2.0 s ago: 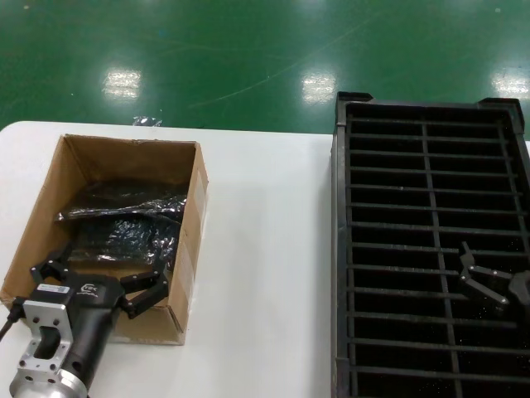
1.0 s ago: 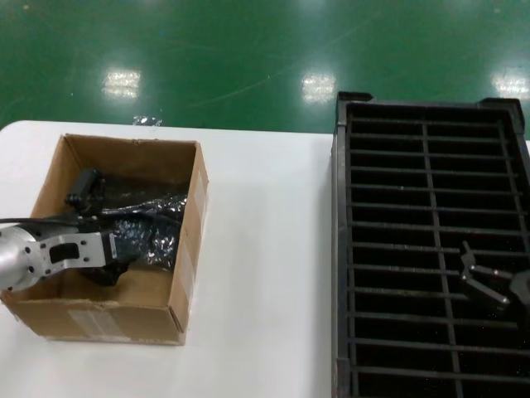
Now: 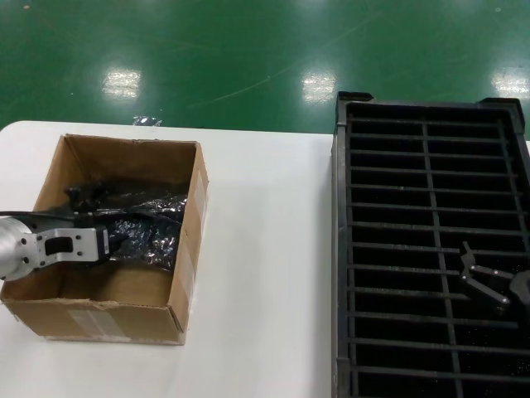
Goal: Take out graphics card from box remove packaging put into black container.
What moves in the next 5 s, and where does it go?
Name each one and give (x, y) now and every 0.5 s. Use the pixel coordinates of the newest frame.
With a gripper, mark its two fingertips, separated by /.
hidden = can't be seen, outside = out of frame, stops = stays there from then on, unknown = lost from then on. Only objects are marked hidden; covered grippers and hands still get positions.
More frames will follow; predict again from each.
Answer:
translucent anti-static bag: (126, 205) (128, 199) (129, 193) (131, 187) (134, 179) (137, 177) (136, 204) (130, 229) (129, 249) (129, 251) (127, 229)
graphics card: (129, 202) (128, 198) (128, 193) (127, 189) (129, 183) (132, 182) (131, 207) (126, 232) (125, 251) (125, 253) (122, 232)
open cardboard box: (110, 240) (110, 240) (110, 240) (110, 240) (110, 240) (110, 240) (110, 240) (110, 240) (108, 248) (107, 254) (107, 254)
dark shiny bagged card: (124, 232) (124, 232) (124, 232) (124, 232) (124, 232) (124, 232) (124, 232) (124, 232) (123, 239) (122, 244) (122, 244)
robot's left gripper: (116, 192)/(120, 240) (123, 209)/(124, 229) (116, 196)/(116, 202) (104, 155)/(105, 160) (93, 146)/(94, 150) (114, 139)/(114, 143) (121, 201)/(121, 205) (119, 223)/(118, 230) (123, 250)/(121, 268) (126, 235)/(125, 262) (122, 244)/(122, 256)

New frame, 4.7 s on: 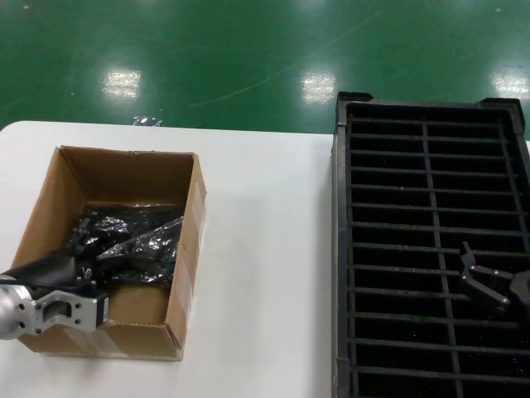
translucent anti-static bag: (129, 247) (125, 217) (121, 188) (132, 178) (167, 198) (188, 210) stops
graphics card: (125, 250) (120, 220) (115, 190) (128, 180) (168, 200) (193, 212) stops
robot's left gripper: (125, 237)/(124, 258) (121, 245)/(121, 252) (112, 204)/(112, 208) (87, 138)/(88, 143) (176, 186)/(176, 191) stops
robot's right gripper: (457, 248)/outside (457, 248)/outside (457, 248)/outside (457, 248)/outside (457, 248)/outside (420, 203)/(512, 186) (374, 160)/(466, 138) (306, 172)/(380, 143) (311, 199)/(356, 169) (270, 221)/(284, 206) (250, 237)/(254, 231)

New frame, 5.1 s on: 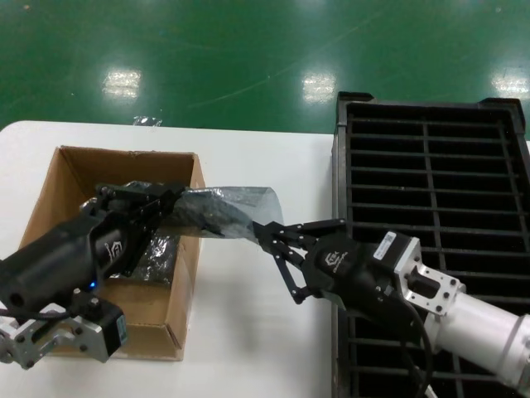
translucent anti-static bag: (188, 210) (185, 212) (185, 214) (185, 212) (183, 213) (181, 213) (180, 209) (181, 209) (181, 210) (182, 198) (187, 189)
graphics card: (195, 211) (195, 215) (195, 215) (195, 215) (194, 215) (193, 216) (193, 213) (199, 218) (226, 229) (328, 232) (378, 223)
robot's right gripper: (247, 237)/(251, 232) (231, 243)/(233, 238) (227, 241)/(228, 237) (230, 234)/(231, 230) (222, 244)/(226, 236) (213, 240)/(221, 221) (209, 229)/(214, 219) (212, 233)/(216, 223) (266, 256)/(270, 245) (382, 260)/(387, 249) (432, 254)/(439, 244)

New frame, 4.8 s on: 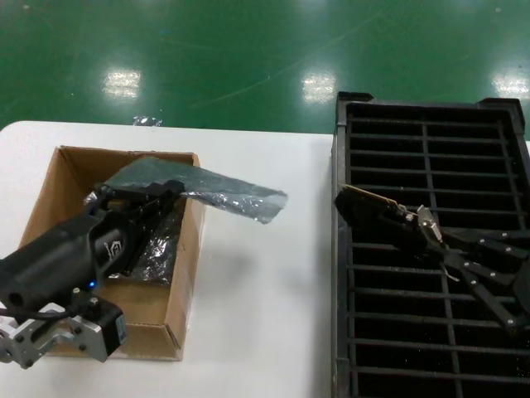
graphics card: (392, 225) (357, 221) (372, 281) (401, 314) (430, 345) (428, 343) (426, 341) (425, 340) (423, 340) (426, 341) (431, 342)
robot's right gripper: (431, 254)/(437, 244) (403, 253)/(409, 242) (408, 284)/(411, 271) (441, 325)/(439, 311) (469, 351)/(464, 337) (461, 345)/(456, 333) (461, 339)/(456, 327) (460, 340)/(455, 328) (459, 340)/(454, 328) (467, 334)/(462, 323) (473, 337)/(468, 325)

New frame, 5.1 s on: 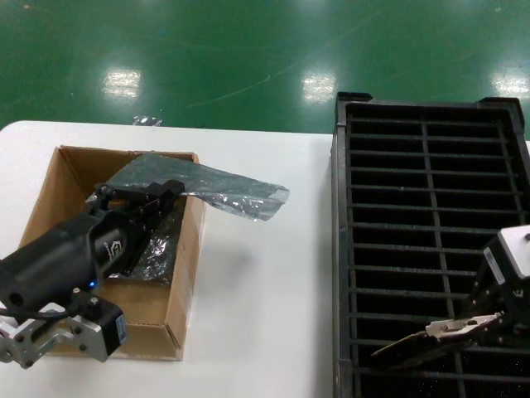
graphics card: (432, 342) (436, 344) (440, 344) (432, 341) (424, 342) (417, 342) (407, 339) (415, 342) (415, 342) (413, 341) (402, 341)
robot's right gripper: (473, 340)/(468, 328) (478, 346)/(473, 334) (481, 344)/(475, 332) (467, 338)/(461, 326) (463, 338)/(458, 326) (453, 336)/(448, 325) (445, 332)/(442, 320) (459, 337)/(455, 325) (458, 334)/(454, 322) (454, 339)/(450, 328) (442, 338)/(438, 327)

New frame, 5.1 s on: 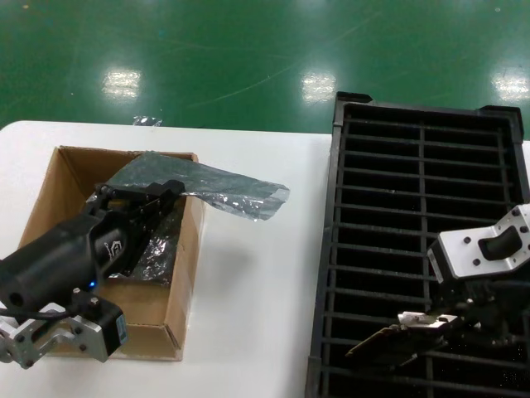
translucent anti-static bag: (188, 187) (188, 187) (188, 187) (188, 187) (188, 187) (222, 189) (233, 224) (245, 260) (247, 289) (256, 307) (256, 307)
graphics card: (400, 341) (402, 341) (402, 348) (389, 356) (383, 357) stops
robot's left gripper: (178, 188)/(178, 193) (178, 188)/(178, 193) (178, 188)/(178, 193) (178, 188)/(178, 193) (178, 188)/(178, 193) (201, 187)/(202, 192) (260, 221)/(263, 225) (243, 258)/(249, 262) (221, 196)/(239, 203) (236, 94)/(285, 136) (235, 109)/(307, 168)
robot's right gripper: (442, 336)/(438, 324) (445, 335)/(440, 322) (446, 346)/(441, 334) (444, 349)/(436, 329) (443, 353)/(427, 304) (451, 361)/(423, 276) (457, 369)/(424, 267) (459, 371)/(424, 264) (459, 371)/(424, 264) (423, 371)/(392, 265) (303, 355)/(293, 244)

